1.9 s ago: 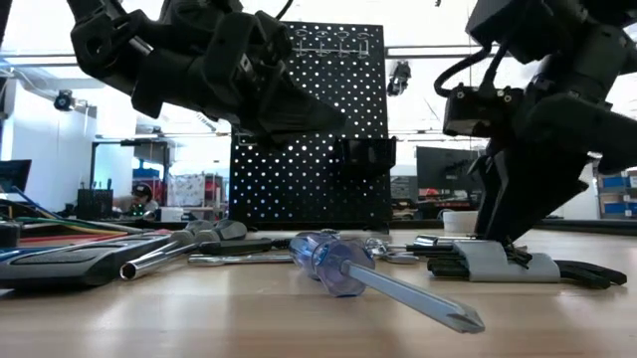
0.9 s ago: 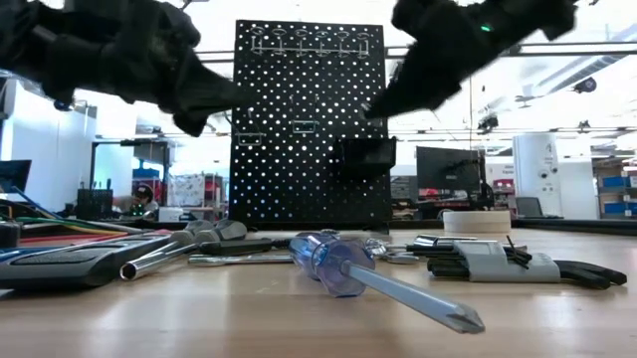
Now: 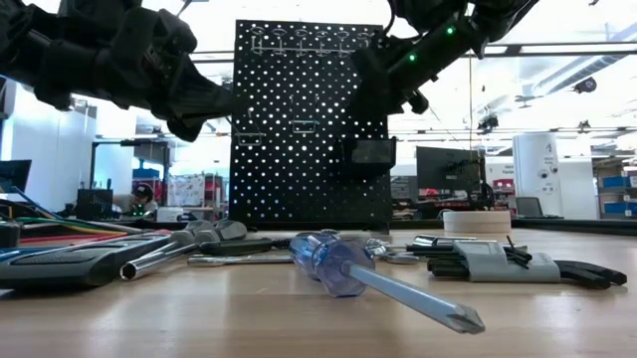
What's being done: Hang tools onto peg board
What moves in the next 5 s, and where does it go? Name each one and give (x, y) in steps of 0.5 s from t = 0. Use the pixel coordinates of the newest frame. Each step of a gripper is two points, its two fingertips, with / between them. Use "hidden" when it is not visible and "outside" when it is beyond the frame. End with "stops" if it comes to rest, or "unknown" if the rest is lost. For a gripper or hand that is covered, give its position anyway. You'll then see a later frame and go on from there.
chrome socket: (428, 242) (428, 242) (428, 242) (428, 242) (415, 240) (407, 240) (407, 240) (405, 240) (380, 184) (353, 119) (350, 110)
robot's left gripper: (246, 107)/(246, 107) (246, 113)/(246, 113) (247, 124)/(247, 124) (248, 121)/(248, 121) (248, 125)/(248, 125) (247, 126)/(247, 126) (245, 134)/(245, 134) (245, 136)/(245, 136) (245, 137)/(245, 137) (245, 137)/(245, 137) (244, 145)/(244, 145)
robot's right gripper: (347, 115)/(358, 120) (349, 108)/(359, 116) (386, 116)/(390, 131) (413, 200)/(425, 211) (428, 251)/(437, 254) (426, 208)/(428, 209) (411, 231)/(408, 225) (406, 249)/(404, 245) (368, 182)/(368, 182) (346, 111)/(347, 111) (344, 103)/(346, 104)

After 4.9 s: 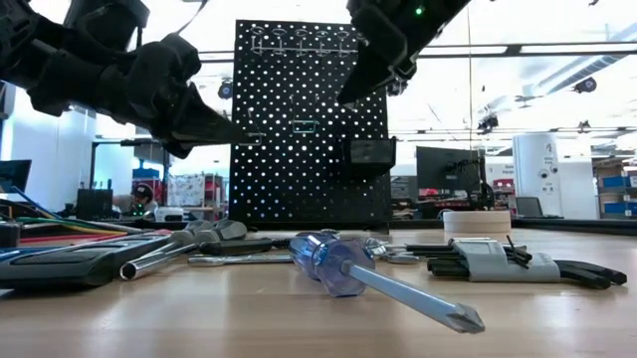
chrome socket: (349, 104) (350, 133) hidden hidden hidden hidden hidden hidden hidden hidden hidden
chrome socket: (468, 243) (468, 243) (468, 243) (468, 243) (468, 243) (468, 243) (468, 243) (468, 243) (465, 243) (459, 243) (446, 241)
chrome socket: (475, 246) (475, 246) (475, 246) (475, 246) (475, 246) (475, 246) (475, 246) (475, 246) (466, 246) (459, 246) (458, 246)
robot's left gripper: (245, 139)/(245, 139) (250, 162)/(250, 162) (261, 139)/(261, 139) (263, 128)/(263, 128) (262, 101)/(262, 101) (262, 95)/(262, 95) stops
robot's right gripper: (342, 101)/(344, 102) (355, 122)/(359, 122) (355, 121)/(368, 121) (353, 92)/(359, 98) (401, 104)/(401, 111) (446, 135)/(443, 143) (483, 158)/(473, 171) (479, 169)/(468, 188) (481, 240)/(469, 240) (475, 239)/(465, 241) (457, 238)/(450, 239)

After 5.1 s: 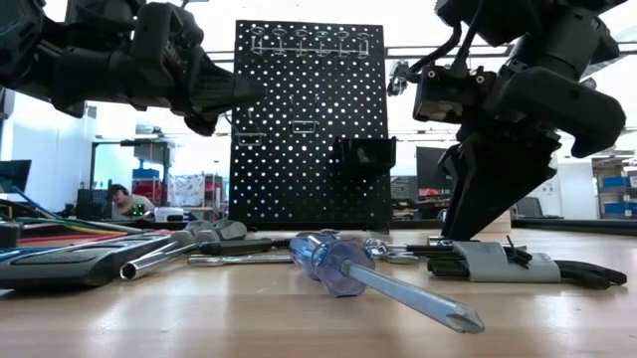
chrome socket: (443, 241) (434, 235) (407, 196) (365, 133) hidden hidden hidden hidden hidden hidden hidden
chrome socket: (458, 246) (458, 246) (458, 246) (458, 246) (458, 246) (458, 246) (458, 246) (474, 248) (486, 249) (488, 250) (478, 251)
hex key set in grey holder: (522, 264) (522, 264) (522, 264) (522, 264) (522, 264) (522, 264) (522, 264) (534, 268) (541, 270) stops
robot's right gripper: (454, 238)/(448, 238) (443, 271)/(438, 268) (395, 183)/(394, 183) (362, 133)/(364, 133) (359, 125)/(364, 124) (356, 122)/(365, 122) (363, 108)/(361, 116) (444, 238)/(433, 238) (464, 201)/(450, 206) (502, 232)/(483, 234) (495, 257)/(475, 256)

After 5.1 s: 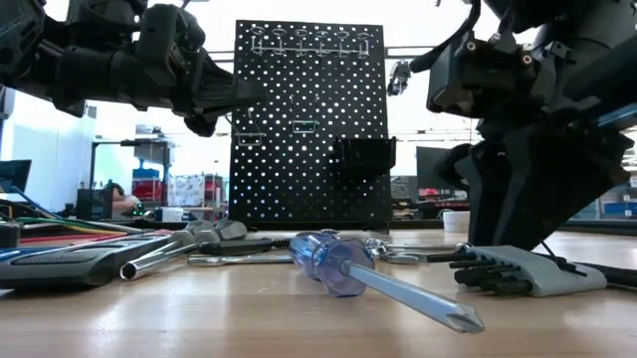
chrome socket: (476, 252) (397, 173) (338, 108) (352, 103) hidden hidden hidden hidden hidden hidden hidden
robot's left gripper: (266, 94)/(266, 94) (266, 95)/(266, 95) (263, 104)/(263, 104) (247, 147)/(247, 147) (247, 161)/(247, 161) (245, 163)/(245, 161) (261, 142)/(261, 137) (272, 127)/(274, 123) (266, 144)/(268, 139) (247, 124)/(246, 118) (202, 109)/(199, 105)
robot's right gripper: (496, 259)/(477, 259) (410, 224)/(406, 223) (343, 103)/(343, 103) (354, 117)/(357, 117) (361, 117)/(370, 118) (356, 113)/(364, 115) (391, 151)/(394, 153) (418, 187)/(418, 189) (386, 178)/(385, 184) (320, 149)/(329, 176) (306, 148)/(329, 170)

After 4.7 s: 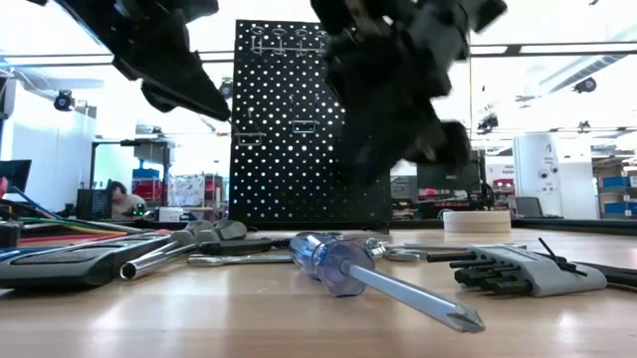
screwdriver with clear blue handle: (370, 277) (370, 277) (386, 270) (413, 259) (381, 169) (337, 36) (326, 5) (323, 1) (324, 3) (321, 17) (325, 27)
hex key set in grey holder: (543, 271) (543, 271) (546, 270) (551, 269) (564, 264) stops
silver combination wrench: (277, 259) (277, 259) (277, 258) (278, 258) (291, 255) stops
robot's left gripper: (225, 115)/(223, 109) (184, 106)/(181, 102) (182, 107)/(180, 107) (179, 111)/(178, 110) (175, 111)/(174, 109) (175, 111)/(174, 109) (179, 107)/(179, 105) (188, 96)/(189, 95) (191, 92)/(192, 92) stops
robot's right gripper: (345, 158)/(361, 178) (296, 182)/(333, 211) (307, 246)/(354, 269) (340, 292)/(357, 298) (317, 155)/(328, 164) outside outside outside outside (316, 1)/(321, 5) (319, 1)/(329, 11)

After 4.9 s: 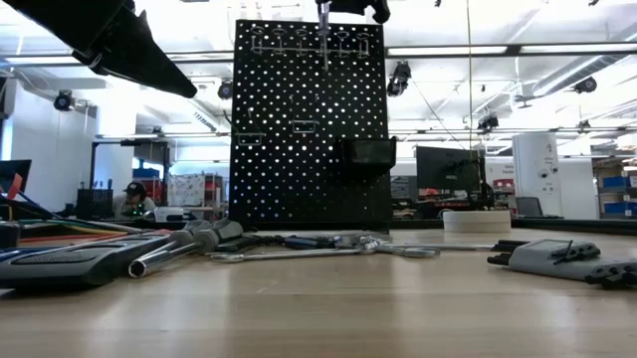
robot's left gripper: (193, 92)/(194, 91) (194, 89)/(196, 87) (199, 77)/(201, 75) (199, 77)/(201, 75) (199, 77)/(202, 75) (199, 76)/(202, 75) (201, 76)/(204, 74) (203, 75)/(206, 73) (202, 76)/(206, 74) (203, 76)/(206, 73) (197, 87)/(199, 86)
robot's right gripper: (318, 5)/(326, 12) outside/(332, 9) outside outside (327, 9)/(333, 14) (326, 12)/(330, 15) (324, 11)/(329, 15) (315, 15)/(320, 20) (316, 7)/(326, 17) outside/(335, 3) outside

